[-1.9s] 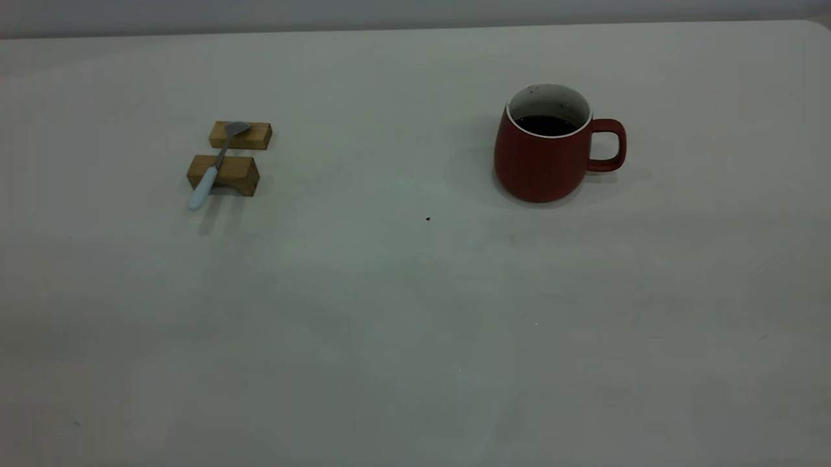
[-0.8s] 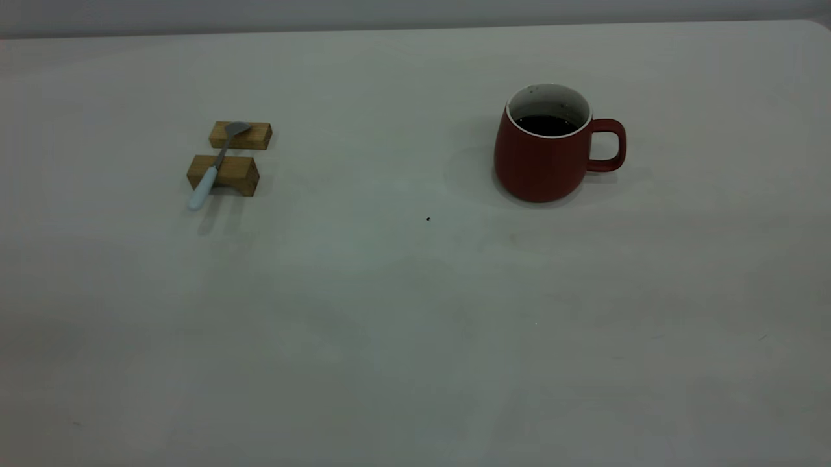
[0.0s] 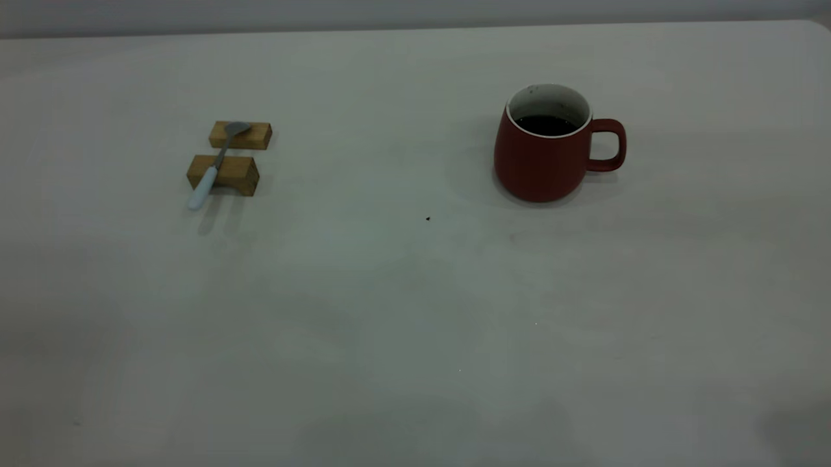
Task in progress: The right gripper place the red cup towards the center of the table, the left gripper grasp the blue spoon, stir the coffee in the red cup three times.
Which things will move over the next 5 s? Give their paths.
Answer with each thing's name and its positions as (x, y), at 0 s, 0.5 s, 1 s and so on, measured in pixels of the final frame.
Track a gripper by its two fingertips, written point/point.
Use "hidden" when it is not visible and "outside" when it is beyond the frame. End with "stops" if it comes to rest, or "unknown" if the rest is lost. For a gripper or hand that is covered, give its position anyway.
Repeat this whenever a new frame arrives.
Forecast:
red cup with coffee: (551, 144) (551, 144) (551, 144) (547, 144) (456, 150) (406, 150) (397, 149) stops
robot's right gripper: outside (778, 76)/outside (660, 123)/(671, 80) (603, 154)/(603, 112) (504, 167)/(506, 125) (437, 145)/(445, 105) (444, 15)/(484, 11) (827, 66)/outside outside outside outside

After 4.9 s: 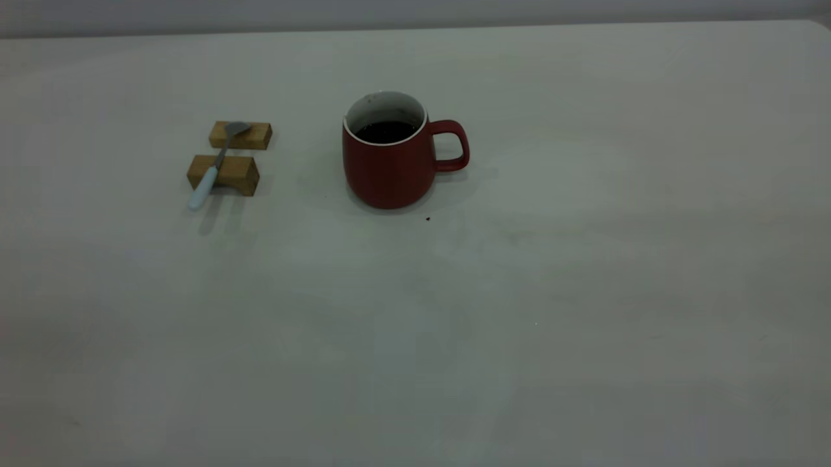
robot's left gripper: outside outside outside outside outside outside outside (57, 144)/(109, 146) (138, 145)/(187, 147) (155, 188)/(202, 189) (178, 208)/(223, 207)

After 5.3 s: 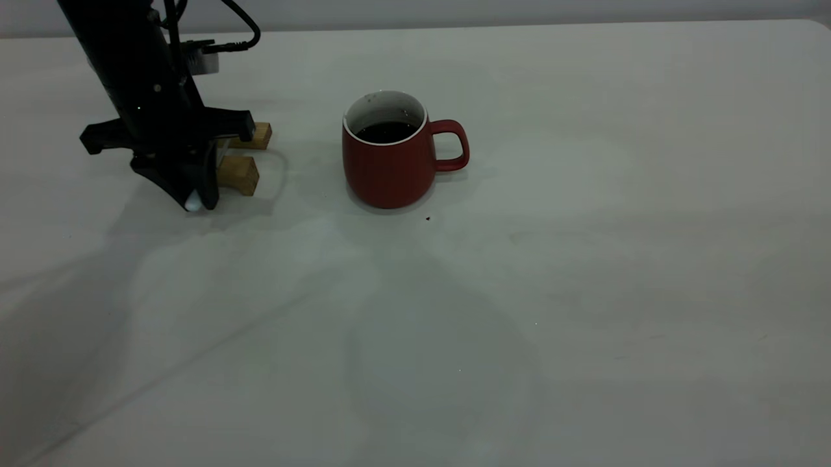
blue-handled spoon: (214, 167) (262, 107) (309, 47) hidden hidden (390, 14) (395, 50) (393, 83) (385, 83) (394, 85) (405, 90)
robot's left gripper: (193, 206)/(213, 205) (210, 147)/(226, 146) (310, 87)/(327, 78) outside outside outside (447, 4)/outside (420, 71)/(415, 64) (464, 63)/(458, 55) (404, 68)/(399, 61) (459, 87)/(455, 80)

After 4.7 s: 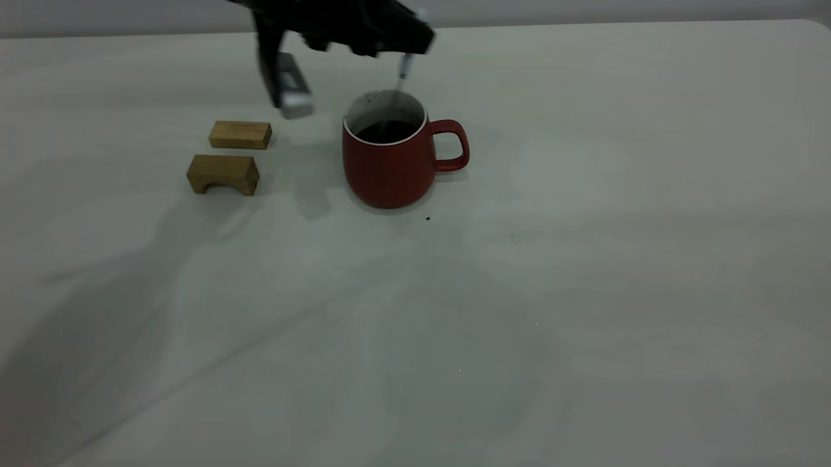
blue-handled spoon: (399, 86) (410, 94) (421, 102) (406, 103) (381, 105) (389, 113) (397, 113) (405, 113) stops
robot's left gripper: (441, 57)/(435, 50) (413, 91)/(410, 85) (453, 73)/(447, 65) (425, 84)/(422, 76) (415, 77)/(411, 70) (392, 128)/(392, 102) (269, 102)/(311, 69) outside outside outside outside

